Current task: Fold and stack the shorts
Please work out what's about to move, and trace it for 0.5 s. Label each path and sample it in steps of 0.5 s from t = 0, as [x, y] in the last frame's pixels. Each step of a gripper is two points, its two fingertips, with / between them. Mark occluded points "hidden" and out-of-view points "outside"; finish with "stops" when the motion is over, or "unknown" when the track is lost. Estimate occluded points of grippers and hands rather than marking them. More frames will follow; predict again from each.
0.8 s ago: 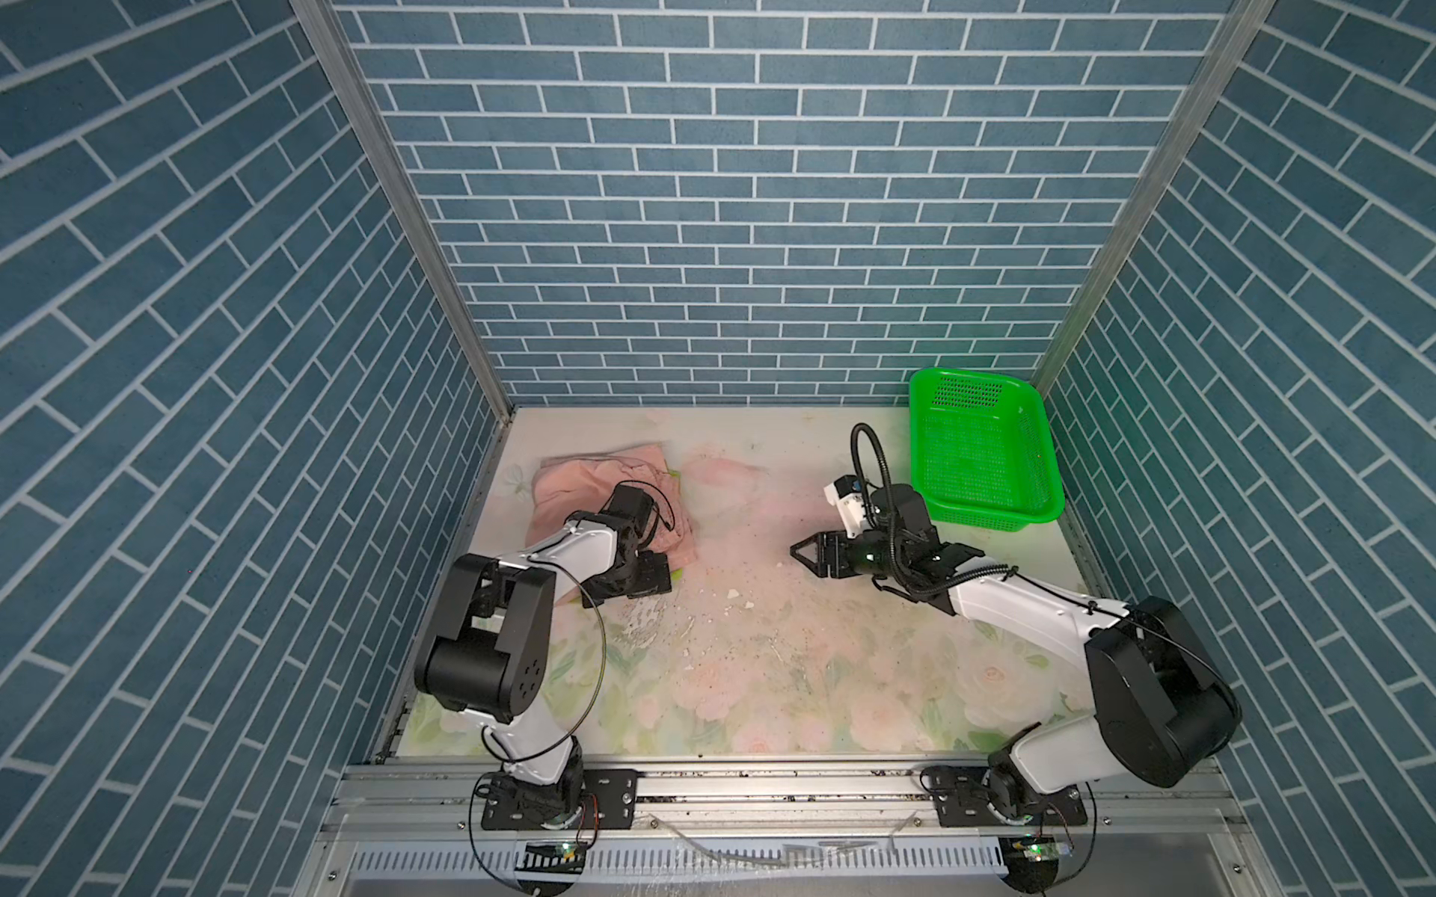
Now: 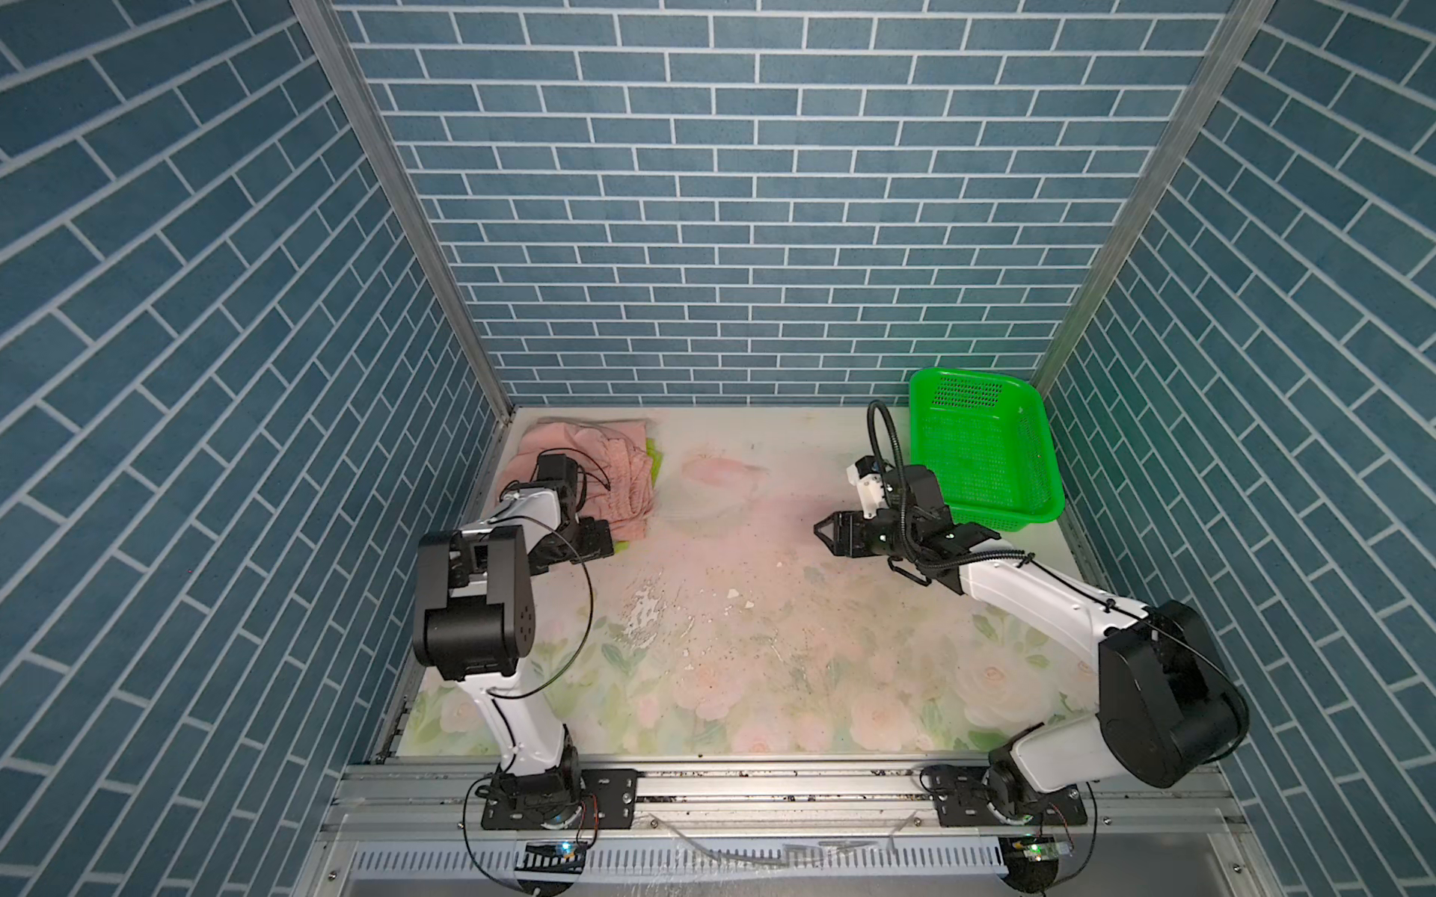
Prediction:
robot's left gripper: [552, 564]/[603, 550] [513, 568]/[570, 547]
robot's right gripper: [816, 529]/[844, 527] [950, 527]/[1002, 536]

